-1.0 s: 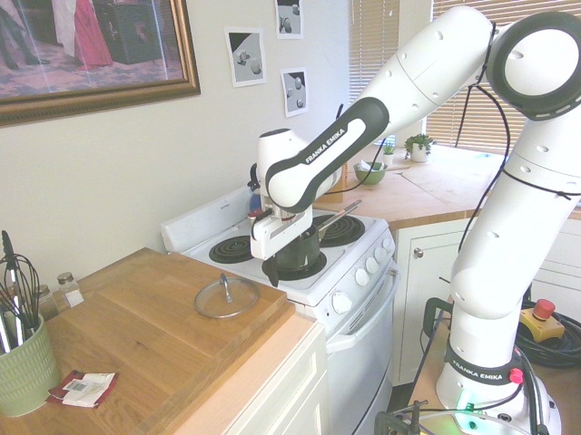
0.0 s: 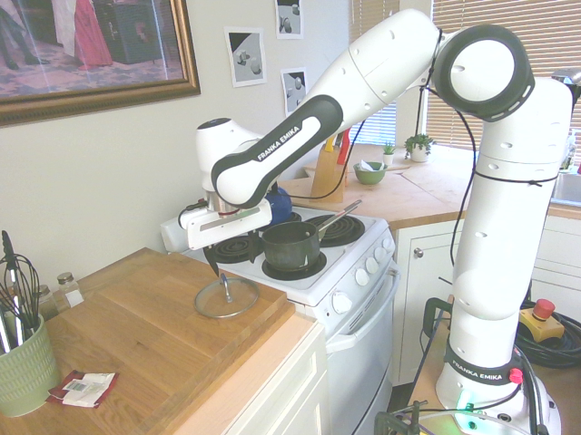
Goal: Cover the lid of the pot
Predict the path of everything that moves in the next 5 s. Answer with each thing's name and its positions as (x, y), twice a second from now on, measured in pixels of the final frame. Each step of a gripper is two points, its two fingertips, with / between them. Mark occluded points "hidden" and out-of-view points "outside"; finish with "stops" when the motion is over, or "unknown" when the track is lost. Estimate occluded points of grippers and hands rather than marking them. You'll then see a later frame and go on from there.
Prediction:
glass pot lid: (227, 296) (227, 296) (227, 296) (227, 296) (225, 293) (224, 289) (221, 230) (262, 216) (292, 227) stops
robot gripper: (219, 277)/(252, 264) (217, 288)/(251, 275) (217, 294)/(248, 283) (221, 292)/(243, 284) (221, 288)/(235, 283) (221, 283)/(228, 281) (217, 224)/(222, 223) (258, 207)/(263, 207) (290, 220)/(294, 219) (289, 222)/(293, 221) (288, 225)/(292, 223)

